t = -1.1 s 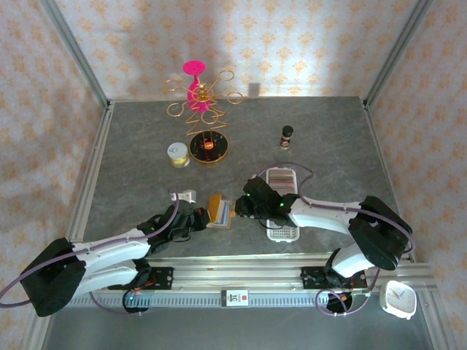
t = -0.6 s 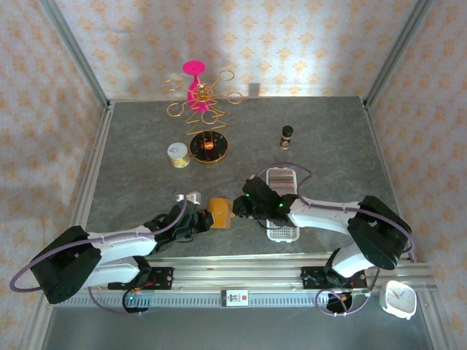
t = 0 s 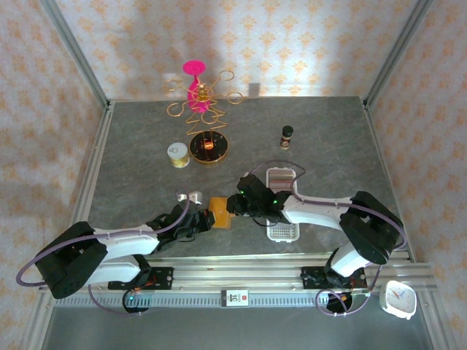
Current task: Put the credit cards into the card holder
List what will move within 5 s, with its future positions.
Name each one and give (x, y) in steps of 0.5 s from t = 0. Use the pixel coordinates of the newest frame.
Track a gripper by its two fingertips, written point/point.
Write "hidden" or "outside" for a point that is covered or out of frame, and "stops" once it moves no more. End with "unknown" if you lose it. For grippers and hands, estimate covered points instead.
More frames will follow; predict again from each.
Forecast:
robot's right gripper: (229, 205)/(237, 206) (233, 207)/(236, 207) (234, 206)/(237, 206) (234, 205)/(236, 206) (234, 205)/(237, 206) (235, 205)/(235, 205) (223, 208)/(223, 208) (221, 208)/(222, 208) stops

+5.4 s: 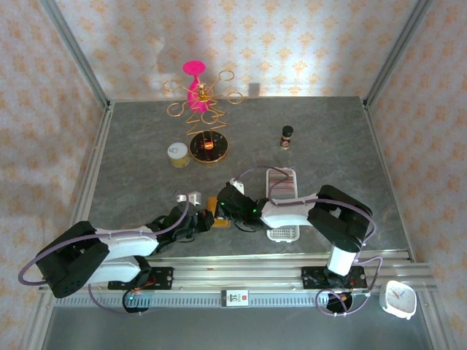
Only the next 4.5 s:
orange leather card holder: (218, 212) (217, 213) (217, 213) (217, 216) (217, 219) (218, 220) stops
robot's left gripper: (213, 216)/(214, 216) (210, 216)/(210, 216) (202, 214)/(202, 214) (201, 218)/(201, 217) (201, 221)/(205, 219) (205, 223)/(208, 221) (205, 221)/(208, 219) (175, 187)/(197, 180) (126, 177)/(152, 164) (122, 178)/(148, 167)
robot's right gripper: (219, 209)/(220, 209) (220, 212)/(220, 212) (221, 213)/(221, 213) (221, 213)/(221, 213) (219, 216)/(219, 216) (220, 216)/(220, 216) (214, 217)/(224, 218) (242, 170)/(260, 173) (335, 156)/(360, 169) (317, 164)/(342, 171)

